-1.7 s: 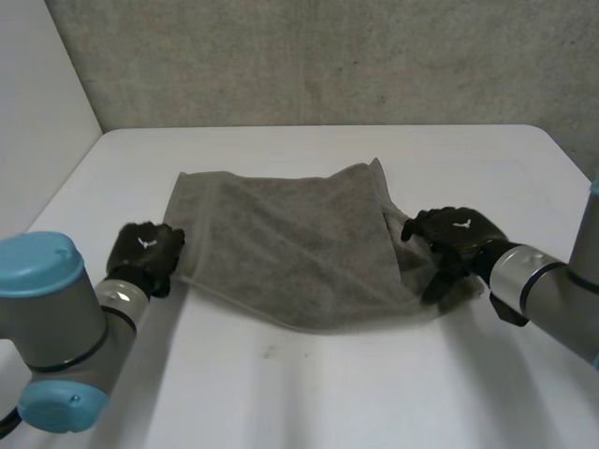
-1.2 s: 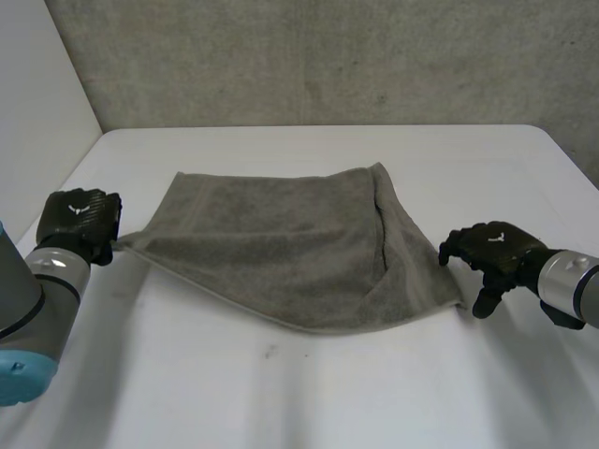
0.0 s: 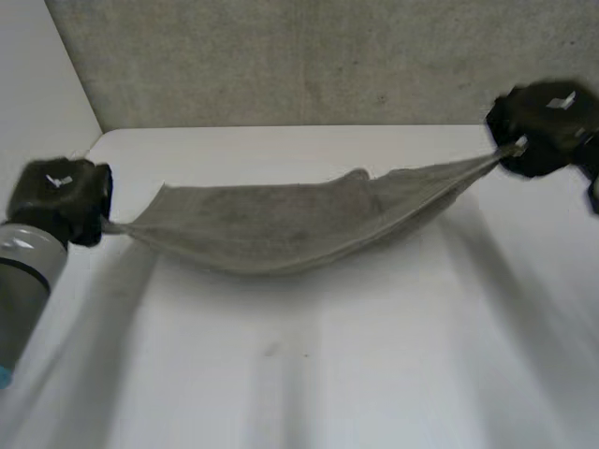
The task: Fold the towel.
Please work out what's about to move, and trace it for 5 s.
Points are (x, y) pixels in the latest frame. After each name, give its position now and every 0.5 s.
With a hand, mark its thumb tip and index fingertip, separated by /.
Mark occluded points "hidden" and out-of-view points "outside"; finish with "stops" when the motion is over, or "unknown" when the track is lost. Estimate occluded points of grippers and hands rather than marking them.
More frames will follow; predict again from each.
gray towel: (298, 219) (299, 186) (300, 154) (304, 150) (315, 245) (321, 267) (319, 261) (318, 255) (337, 257) (397, 266) (337, 268)
left robot hand: (104, 227)/(107, 210) (113, 197)/(115, 180) (121, 166)/(123, 149) (124, 169)/(127, 151) (110, 270)/(122, 249) (134, 239)/(147, 206) (140, 232)/(150, 167) (145, 224)/(153, 128) (155, 267)/(166, 175) (157, 264)/(168, 169) (183, 255)/(196, 161)
right robot hand: (506, 161)/(499, 144) (498, 154)/(489, 136) (490, 148)/(479, 129) (493, 170)/(480, 150) (531, 269)/(507, 249) (514, 234)/(492, 207) (509, 243)/(488, 202) (504, 252)/(483, 197) (520, 281)/(507, 251) (536, 257)/(531, 217) (305, 265)/(285, 232)

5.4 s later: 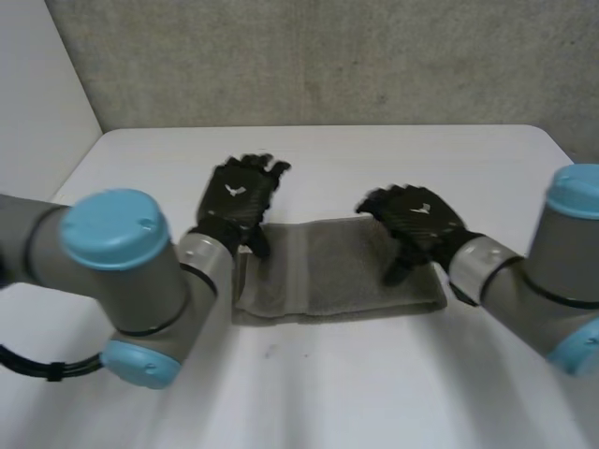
gray towel: (335, 269) (335, 269) (335, 269) (325, 269) (301, 269) (292, 271) (291, 272) (290, 272) (290, 272) (290, 273) hidden
left robot hand: (265, 254)/(287, 166) (249, 267)/(266, 171) (235, 269)/(250, 171) (219, 267)/(232, 168) (199, 262)/(209, 162) (225, 262)/(232, 170) (240, 234)/(242, 140) (202, 196)/(202, 86) (148, 164)/(147, 37) (134, 156)/(136, 23) (135, 154)/(136, 20)
right robot hand: (388, 282)/(358, 210) (409, 250)/(389, 217) (428, 279)/(413, 251) (399, 304)/(381, 272) (299, 302)/(269, 265) (300, 284)/(268, 223) (350, 222)/(323, 143) (411, 173)/(392, 85) (487, 147)/(479, 47) (501, 143)/(495, 41) (500, 143)/(494, 40)
human hand: outside outside outside outside outside outside outside outside (430, 236)/(424, 238) (343, 227)/(337, 219) outside

